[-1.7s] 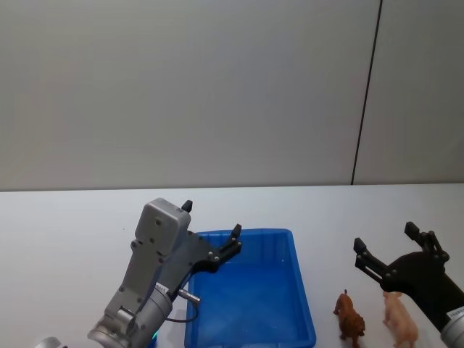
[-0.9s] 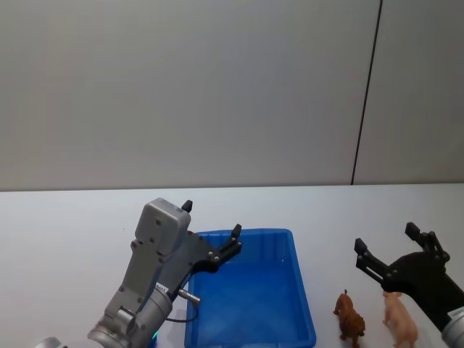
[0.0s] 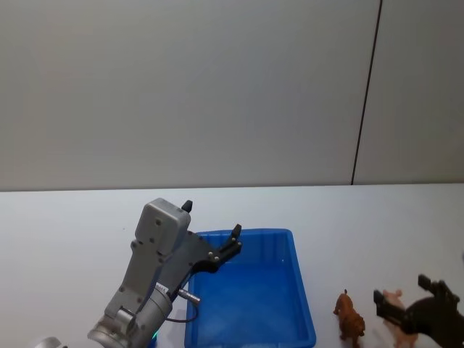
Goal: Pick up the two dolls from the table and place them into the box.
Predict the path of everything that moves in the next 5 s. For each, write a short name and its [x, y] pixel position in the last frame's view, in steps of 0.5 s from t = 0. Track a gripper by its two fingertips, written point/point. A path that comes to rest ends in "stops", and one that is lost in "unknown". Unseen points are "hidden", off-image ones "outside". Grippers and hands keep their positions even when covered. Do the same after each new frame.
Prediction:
pink toy pig: [400, 320] [398, 317] [395, 315] [393, 294] [360, 261] [326, 228] [260, 299] [228, 326] stops
right gripper: [377, 292]/[422, 277] [380, 306]/[417, 294] [382, 319]/[413, 312] [382, 305]/[409, 299] [349, 273]/[376, 266] [317, 242]/[344, 233] [263, 262]/[285, 244] [262, 267]/[296, 237] [296, 273]/[333, 249] [319, 298]/[358, 277] [328, 322]/[363, 304]

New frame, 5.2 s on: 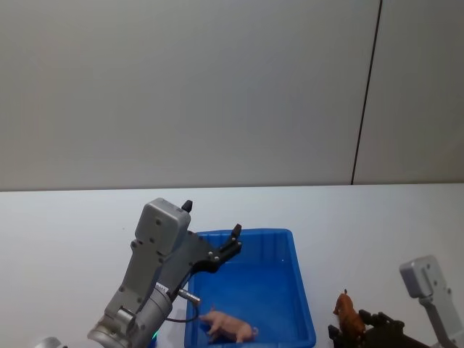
pink toy pig: [228, 326] [228, 326] [228, 326] [228, 326] [224, 329] [221, 331] stops
brown toy lion: [349, 318] [350, 310] [352, 279] [320, 244] [261, 271] [226, 291] [223, 286] stops
left gripper: [189, 202]/[239, 226] [189, 202]/[239, 226] [189, 202]/[239, 226] [189, 202]/[239, 226] [189, 202]/[239, 226] [189, 202]/[239, 226] [189, 202]/[239, 226] [172, 211]/[223, 233] [137, 237]/[191, 255] [107, 278]/[160, 290] [105, 306]/[154, 316]
right gripper: [331, 328]/[361, 313] [339, 325]/[362, 317] [341, 293]/[363, 286] [309, 260]/[331, 252] [277, 258]/[302, 242] [279, 272]/[311, 250] [309, 280]/[345, 259] [328, 283]/[365, 264] [335, 285]/[372, 266] stops

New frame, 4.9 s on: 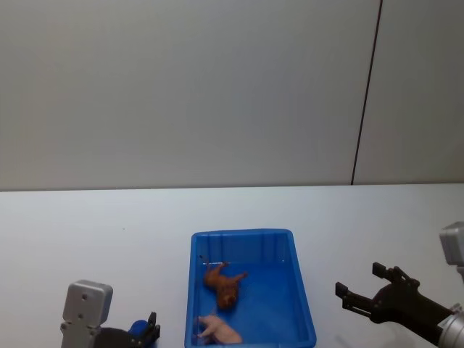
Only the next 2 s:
round blue toy: [141, 338] [140, 337] [140, 331] [149, 301] [162, 271]
left gripper: [102, 304]/[153, 314] [115, 316]/[157, 325] [126, 318]/[159, 325] [139, 290]/[166, 296] [153, 260]/[178, 267]

